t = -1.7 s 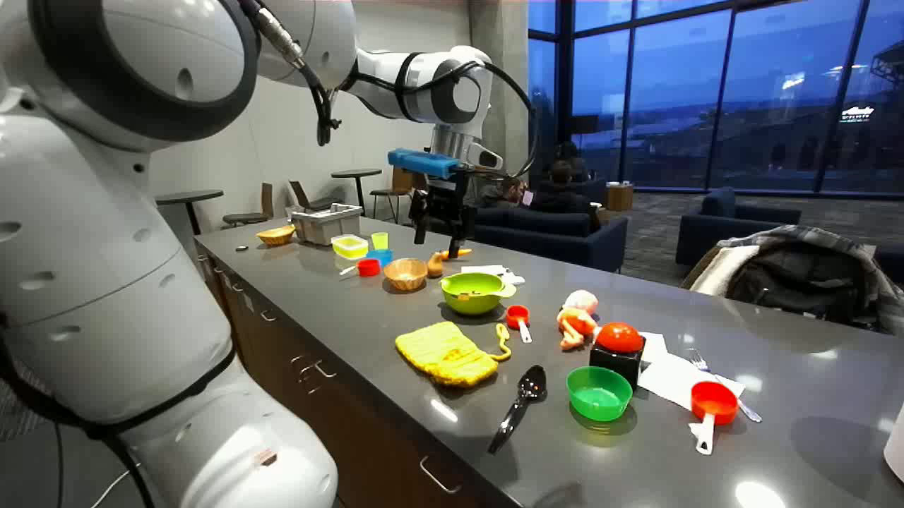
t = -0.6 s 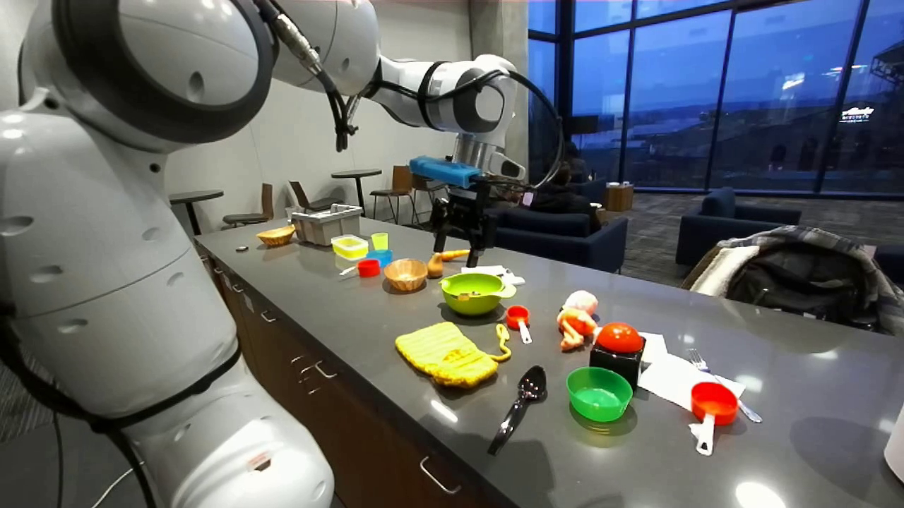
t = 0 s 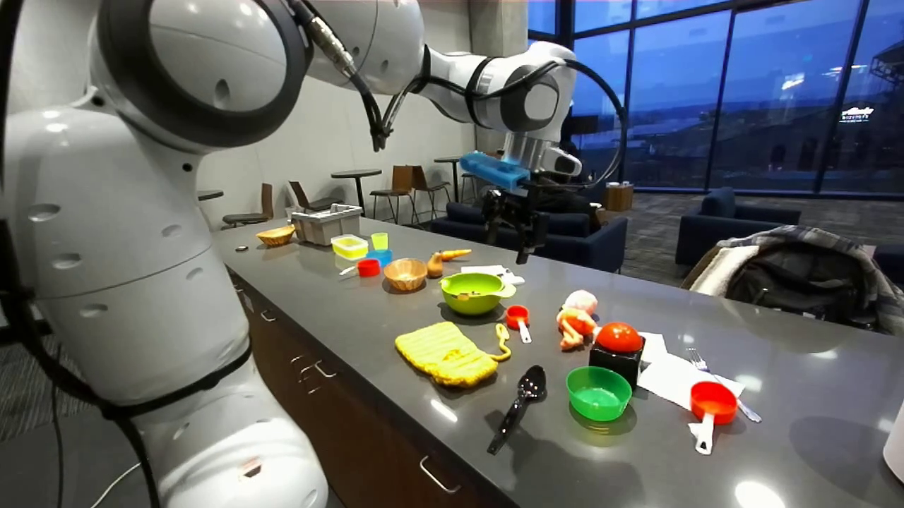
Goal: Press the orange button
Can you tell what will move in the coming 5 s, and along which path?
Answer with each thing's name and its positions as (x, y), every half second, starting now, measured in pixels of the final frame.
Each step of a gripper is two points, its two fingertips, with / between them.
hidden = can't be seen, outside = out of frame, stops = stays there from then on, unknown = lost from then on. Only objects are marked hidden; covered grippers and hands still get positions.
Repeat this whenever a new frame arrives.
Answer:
gripper: (519, 264)/(490, 245) (544, 252)/(514, 235) (544, 256)/(514, 239) (560, 289)/(531, 270) (589, 298)/(559, 278) (618, 296)/(587, 279) (632, 294)/(601, 278) (632, 292)/(602, 276) (621, 296)/(599, 283) (612, 296)/(607, 294) (615, 304)/(614, 303)

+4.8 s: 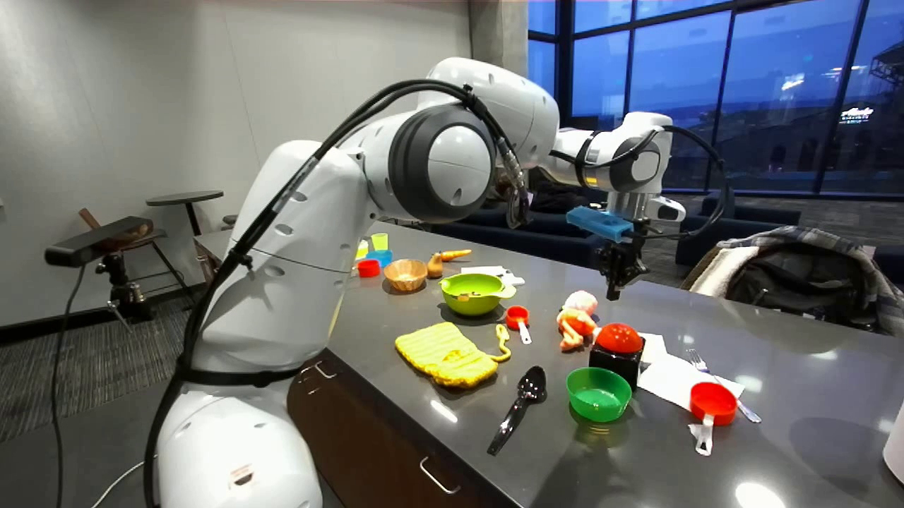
gripper: (613, 298)/(612, 298) (616, 311)/(615, 311) (614, 317)/(614, 317) (615, 326)/(614, 325) (618, 335)/(617, 335) (615, 331)/(615, 331) stops

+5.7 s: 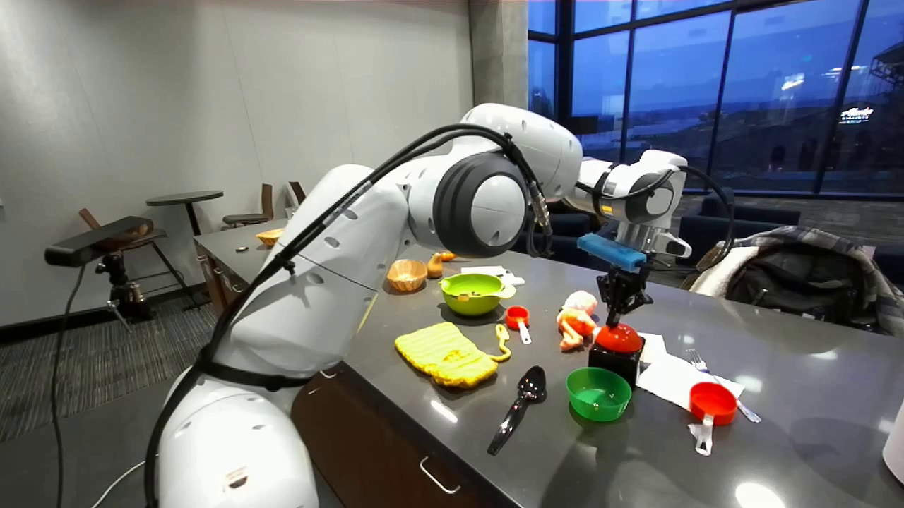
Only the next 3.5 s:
gripper: (612, 325)/(611, 325) (615, 316)/(614, 316) (620, 295)/(620, 295) (612, 272)/(612, 272) (575, 258)/(575, 258) (530, 262)/(516, 257) (520, 254)/(490, 245) (510, 244)/(476, 237)

